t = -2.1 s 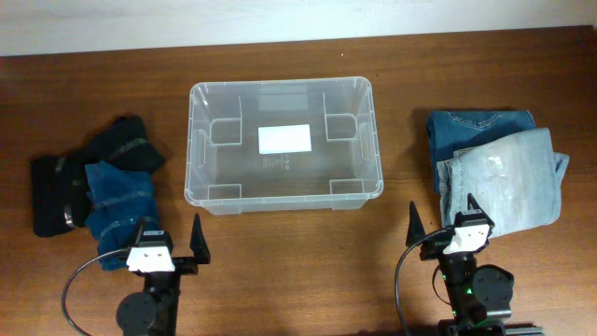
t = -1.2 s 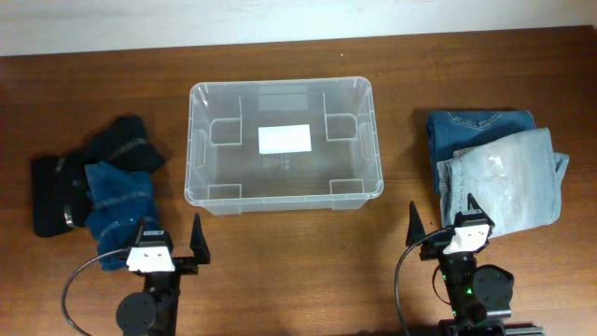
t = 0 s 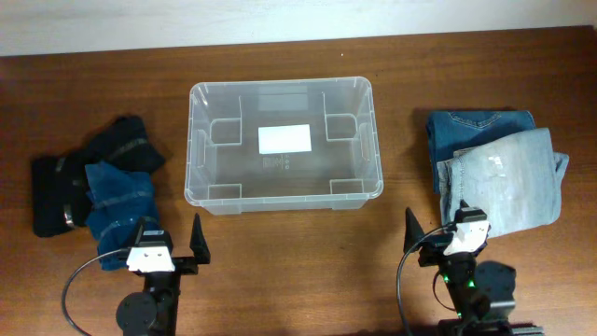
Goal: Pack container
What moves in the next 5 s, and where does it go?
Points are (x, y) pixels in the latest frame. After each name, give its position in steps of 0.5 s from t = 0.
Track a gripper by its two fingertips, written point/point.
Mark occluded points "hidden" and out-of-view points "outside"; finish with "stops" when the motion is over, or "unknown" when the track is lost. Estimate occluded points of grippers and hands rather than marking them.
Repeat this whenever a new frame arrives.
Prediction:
folded light blue jeans: (502, 185) (502, 185) (502, 185) (502, 185) (502, 185) (500, 184) (496, 170) (446, 115) (326, 89) (317, 109) (309, 130)
right gripper: (408, 207)/(463, 199) (433, 182)/(477, 165) (479, 162)/(493, 129) (521, 211)/(532, 217) (493, 211)/(502, 209) (487, 215)/(494, 209) (513, 185)/(519, 178) (460, 121)/(463, 112) (343, 103)/(345, 93) (330, 116)/(332, 107) (317, 129)/(318, 121)

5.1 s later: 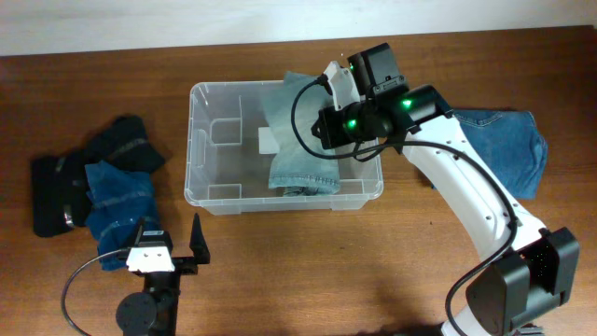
folded light blue jeans: (308, 134) (316, 143) (324, 151) stops
folded dark blue jeans: (486, 152) (486, 152) (486, 152) (486, 152) (486, 152) (485, 152) (478, 152) (471, 137) (438, 93) (372, 76) (338, 116)
right gripper: (314, 132)/(315, 124) (322, 139)/(321, 126) (362, 141)/(358, 114) (480, 126)/(484, 112) (522, 146)/(530, 150) (514, 153)/(519, 152) (512, 155)/(516, 151) (507, 128)/(510, 124) (470, 64)/(471, 57) (392, 42)/(392, 34) (335, 80)/(334, 72)

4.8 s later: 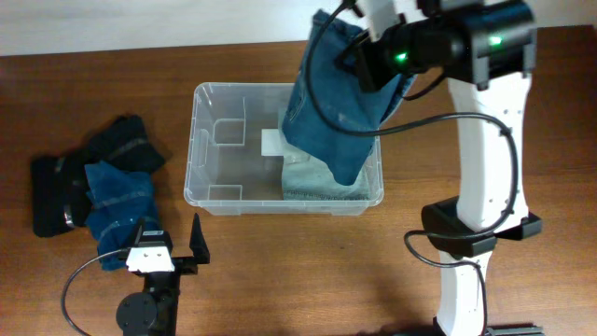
folded dark blue jeans: (342, 101) (332, 138) (334, 141) (340, 138) (340, 138) (338, 136) (332, 131) (310, 139) (311, 149) (320, 153) (323, 155)
right gripper: (343, 65)/(342, 58) (322, 101)/(321, 94) (311, 127)/(310, 117) (323, 124)/(317, 106) (348, 116)/(339, 94) (360, 113)/(353, 97) (345, 106)/(340, 96) (320, 113)/(317, 106) (321, 128)/(318, 122) (329, 146)/(322, 132) (346, 133)/(337, 118)

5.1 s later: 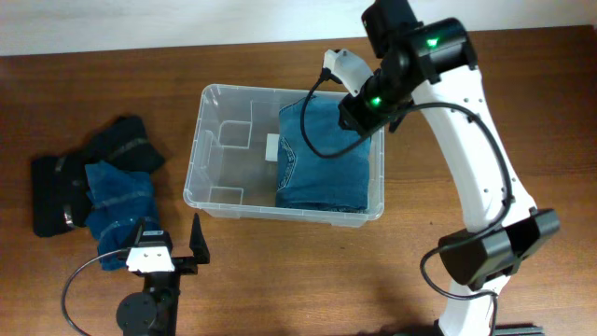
clear plastic bin: (286, 155) (286, 155) (293, 155) (301, 154) (309, 154) stops
folded dark blue jeans: (324, 155) (324, 155) (329, 155) (337, 155) (344, 155) stops
left gripper: (141, 217)/(197, 213) (141, 217)/(197, 213) (141, 217)/(197, 213) (141, 217)/(197, 213) (141, 217)/(197, 213) (141, 217)/(197, 213) (141, 217)/(197, 213) (139, 218)/(195, 212) (131, 216)/(189, 209) (121, 197)/(182, 190) (107, 179)/(166, 168)
right gripper: (349, 131)/(340, 116) (349, 151)/(340, 135) (361, 152)/(356, 140) (377, 147)/(379, 140) (391, 142)/(399, 141) (388, 144)/(399, 142) (383, 128)/(407, 128) (411, 107)/(445, 113) (495, 89)/(527, 106) (532, 95)/(563, 116) (533, 95)/(563, 116)

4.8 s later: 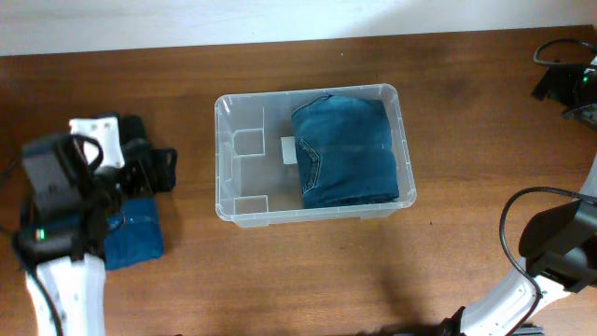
blue taped cloth bundle: (123, 214) (123, 214) (125, 214) (136, 200) (189, 130) (252, 126) (269, 150) (269, 161) stops
left gripper: (112, 171)/(173, 161) (97, 194)/(151, 183) (106, 201)/(141, 193) (124, 194)/(143, 189) (174, 129)/(193, 129) (243, 122)/(261, 125) (237, 119)/(273, 122) (149, 92)/(202, 91) (66, 138)/(114, 126) (38, 171)/(84, 156) (49, 183)/(80, 172)

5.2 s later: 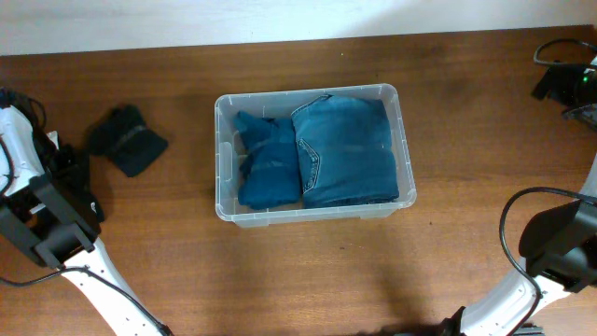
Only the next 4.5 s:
black cloth bundle with white logo: (67, 191) (79, 147) (169, 111) (237, 120) (257, 145) (261, 150) stops
small black taped cloth bundle: (128, 141) (128, 141) (128, 141) (128, 141) (128, 141) (128, 141) (128, 141) (131, 140) (143, 122) (172, 68)
left gripper: (56, 185)/(76, 175) (59, 137)/(74, 131) (149, 102)/(165, 101) (225, 110)/(245, 112) (251, 132)/(275, 136) (163, 103)/(214, 102) (106, 116)/(159, 105) (117, 138)/(162, 131) (134, 117)/(156, 113) (157, 58)/(177, 56)

